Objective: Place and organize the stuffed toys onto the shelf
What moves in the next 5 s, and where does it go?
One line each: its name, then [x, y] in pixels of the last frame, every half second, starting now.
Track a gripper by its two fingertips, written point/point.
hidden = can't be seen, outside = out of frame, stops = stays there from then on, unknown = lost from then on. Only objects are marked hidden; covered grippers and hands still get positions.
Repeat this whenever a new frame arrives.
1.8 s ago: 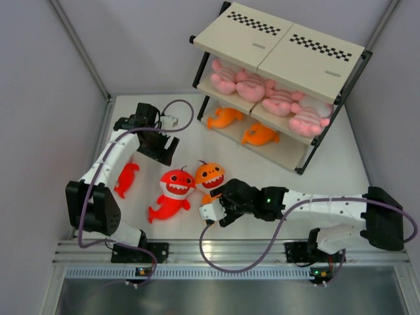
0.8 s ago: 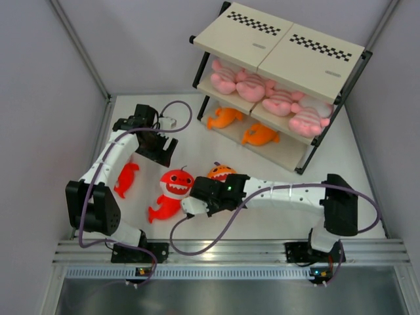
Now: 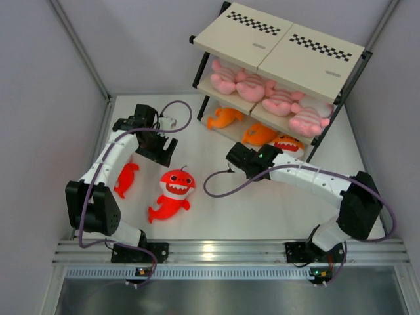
orange shark plush: [281, 156] [285, 151] [286, 147] stops
red shark plush: [173, 194] [173, 194] [173, 194] [173, 194] [173, 194] [173, 194] [179, 181] [187, 169] [188, 166] [200, 136] [256, 70]
robot's left gripper: [152, 157]/[169, 165] [152, 157]/[169, 165] [152, 157]/[169, 165] [152, 157]/[169, 165] [154, 159]/[171, 168] [166, 168]/[178, 180] [177, 167]/[177, 168] [182, 151]/[183, 151] [184, 153]/[184, 153] [152, 121]/[171, 132] [136, 125]/[157, 133]
robot's right gripper: [276, 163]/[276, 163] [280, 149]/[280, 149] [284, 151]/[284, 151] [278, 146]/[278, 146] [284, 156]/[283, 151] [283, 161]/[282, 146] [239, 174]/[235, 157] [197, 195]/[183, 188] [182, 176]/[182, 176] [186, 149]/[186, 148] [261, 59]/[261, 57]

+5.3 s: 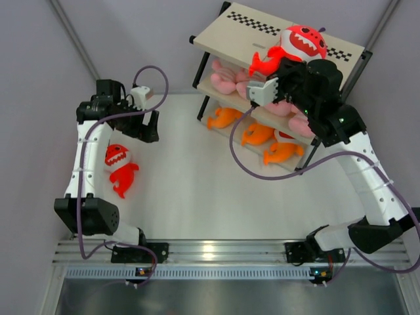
red shark plush: [293, 53] [309, 47] [313, 50] [313, 55] [314, 56] [312, 55] [310, 54] [314, 56] stops
red shark plush: [119, 168] [119, 168] [119, 168] [119, 168] [119, 168] [119, 168] [121, 165] [131, 156] [171, 142] [180, 149] [185, 102]
robot's left gripper: [138, 131]/[158, 139] [139, 135]/[158, 143] [136, 138]/[156, 146] [116, 146]/[137, 151] [115, 146]/[136, 152] [114, 147]/[135, 153] [102, 159]/[120, 162] [119, 147]/[119, 147] [163, 135]/[163, 135] [171, 142]/[171, 142] [118, 103]/[145, 113]
robot's right gripper: [282, 61]/[282, 59] [297, 63]/[299, 52] [305, 71]/[311, 43] [304, 83]/[313, 54] [303, 90]/[313, 60] [301, 110]/[312, 80] [295, 121]/[312, 90] [234, 144]/[234, 112] [195, 173]/[178, 160] [176, 164]/[174, 163] [169, 122]/[168, 121]

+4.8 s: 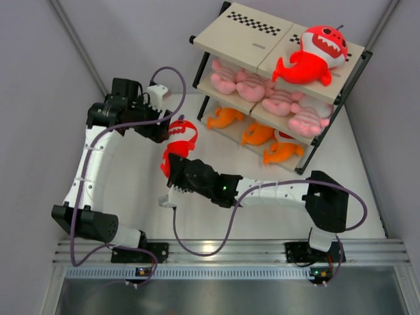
red shark plush: [179, 148] [193, 48] [231, 14] [238, 18] [241, 25] stops
robot's left gripper: [151, 127]/[168, 136] [112, 104]/[140, 114] [123, 114]/[148, 124] [125, 116]/[149, 126] [126, 121]/[150, 131] [127, 123]/[150, 133] [129, 126]/[152, 136] [132, 129]/[154, 139] [134, 135]/[156, 145] [135, 141]/[157, 151] [139, 144]/[159, 153]
robot's right gripper: [170, 155]/[170, 154] [179, 57]/[178, 55] [216, 19]/[217, 18] [220, 30]/[222, 19] [223, 41]/[229, 13] [215, 62]/[220, 31] [220, 67]/[248, 34] [308, 61]/[345, 57] [319, 47]/[345, 49] [327, 47]/[361, 51] [373, 106]/[406, 122]

